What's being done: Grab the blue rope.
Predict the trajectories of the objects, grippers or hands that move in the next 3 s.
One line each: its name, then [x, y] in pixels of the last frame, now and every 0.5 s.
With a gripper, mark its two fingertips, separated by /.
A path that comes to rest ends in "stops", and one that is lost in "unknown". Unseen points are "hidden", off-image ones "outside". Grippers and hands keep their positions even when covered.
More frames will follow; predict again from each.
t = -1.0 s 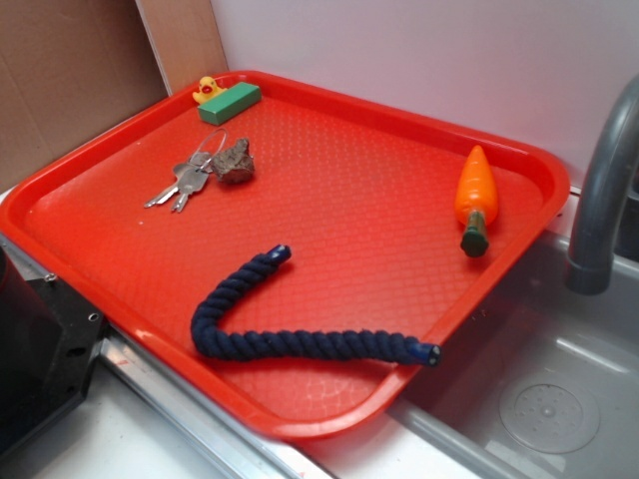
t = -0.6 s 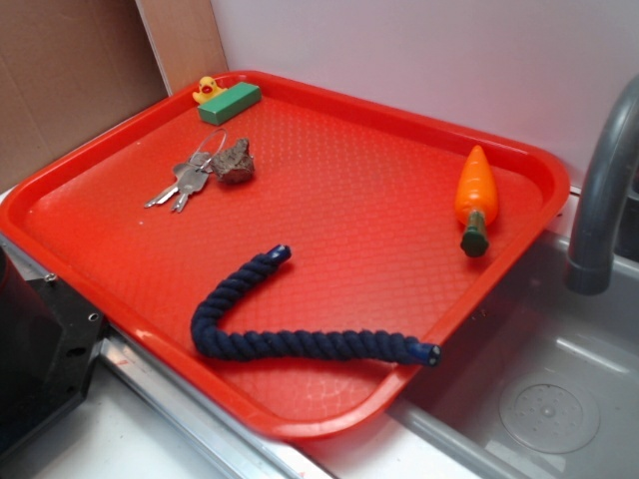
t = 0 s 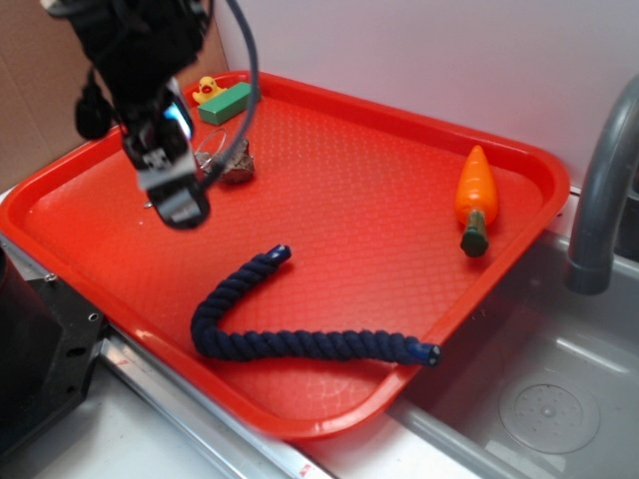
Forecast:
blue rope: [283, 336] [283, 336] [283, 336] [283, 336] [283, 336] [288, 325] [250, 319]
robot's right gripper: [193, 142]/[208, 200] [211, 165]/[219, 225] [264, 217]/[263, 284] [324, 290]/[312, 366] [343, 329]/[330, 410] [362, 333]/[355, 393] [309, 339]/[306, 372]

